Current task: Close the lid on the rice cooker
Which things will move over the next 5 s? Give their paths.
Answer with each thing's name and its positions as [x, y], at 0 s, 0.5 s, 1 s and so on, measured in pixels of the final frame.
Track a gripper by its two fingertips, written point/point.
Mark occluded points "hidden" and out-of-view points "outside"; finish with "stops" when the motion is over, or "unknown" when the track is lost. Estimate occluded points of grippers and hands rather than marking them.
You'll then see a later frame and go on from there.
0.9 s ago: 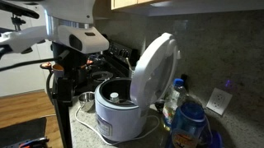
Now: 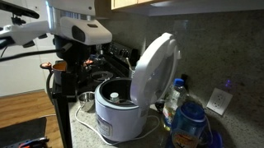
white rice cooker lid: [154, 71] [154, 71] [154, 71] [154, 71] [154, 71] [154, 71] [155, 71] [154, 70] [149, 70] [139, 70] [133, 71]
gripper: [73, 101]/[78, 82] [97, 88]/[96, 73] [139, 77]/[123, 67] [161, 68]/[137, 62] [168, 68]/[140, 62] [165, 70]/[140, 64] [157, 71]/[147, 69] [155, 70]/[146, 67] [149, 67]/[140, 66] [132, 62]/[125, 64] [122, 62]/[116, 66]

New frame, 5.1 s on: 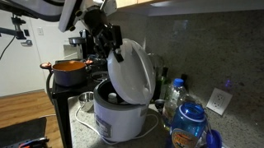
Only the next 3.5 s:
white rice cooker lid: [132, 72] [126, 74] [122, 78] [118, 89] stops
gripper: [120, 62]/[115, 66] [113, 65]/[108, 69] [106, 71]/[101, 76] [98, 87]/[84, 90] [93, 89]/[76, 86] [80, 87]/[65, 77] [85, 75]/[71, 64] [86, 74]/[73, 62]

